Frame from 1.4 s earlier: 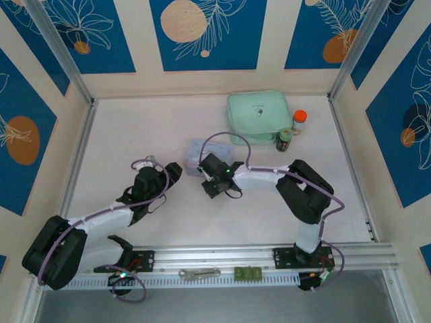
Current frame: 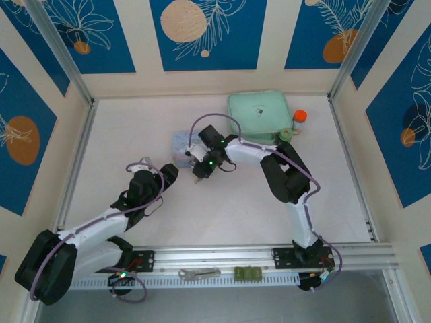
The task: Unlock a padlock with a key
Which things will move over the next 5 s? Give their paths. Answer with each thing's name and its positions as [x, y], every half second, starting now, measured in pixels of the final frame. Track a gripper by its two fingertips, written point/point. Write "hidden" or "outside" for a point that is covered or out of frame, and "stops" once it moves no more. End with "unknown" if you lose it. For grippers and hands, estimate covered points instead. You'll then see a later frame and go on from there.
blue cartoon tin box: [193, 149] [190, 151] [187, 153] [183, 155] stops
left gripper: [148, 164]/[175, 172] [145, 158]/[171, 165] [142, 151]/[167, 157] [139, 145]/[164, 149] [149, 139]/[169, 145] [155, 140]/[170, 146] [156, 139]/[171, 145] [156, 141]/[170, 147] [152, 141]/[170, 148] [152, 141]/[170, 148] [142, 137]/[164, 143]
right gripper: [195, 170]/[198, 174] [192, 171]/[196, 175] [190, 173]/[194, 177] [188, 174]/[192, 178] [187, 174]/[192, 177] stops

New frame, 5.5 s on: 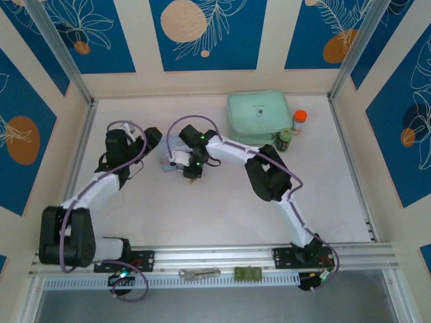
small black padlock: hidden hidden hidden hidden hidden [181, 171] [177, 173] [184, 177] [207, 189] [220, 194] [226, 193]
small silver keys: [192, 180] [190, 181] [189, 181] [189, 181] [188, 182] [189, 179] [186, 177] [188, 182] [207, 199] [219, 206] [224, 205]
left gripper: [131, 133]/[159, 138] [137, 161]/[162, 168] [154, 164]/[176, 172] [162, 164]/[179, 169] [170, 163]/[183, 167] [173, 165]/[181, 169] [170, 168]/[177, 172] [178, 170]/[185, 176] [204, 184]/[208, 189] [221, 189]/[222, 195] [228, 185]/[224, 196]
right gripper: [183, 170]/[187, 175] [181, 170]/[185, 174] [182, 170]/[186, 174] [182, 170]/[186, 175] [183, 171]/[187, 176] [187, 168]/[190, 173] [192, 160]/[196, 166] [202, 160]/[206, 167] [228, 159]/[230, 167] [243, 159]/[245, 168] [257, 160]/[259, 169]

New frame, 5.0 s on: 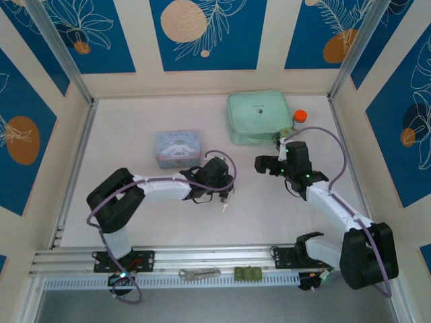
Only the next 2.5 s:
left gripper: [228, 185]/[224, 196] [181, 156]/[211, 164] [112, 159]/[152, 156] [109, 160]/[146, 157] [114, 159]/[148, 157] [118, 158]/[152, 157]
right gripper: [257, 160]/[259, 169] [269, 155]/[271, 165] [267, 154]/[269, 164] [270, 152]/[270, 162] stops

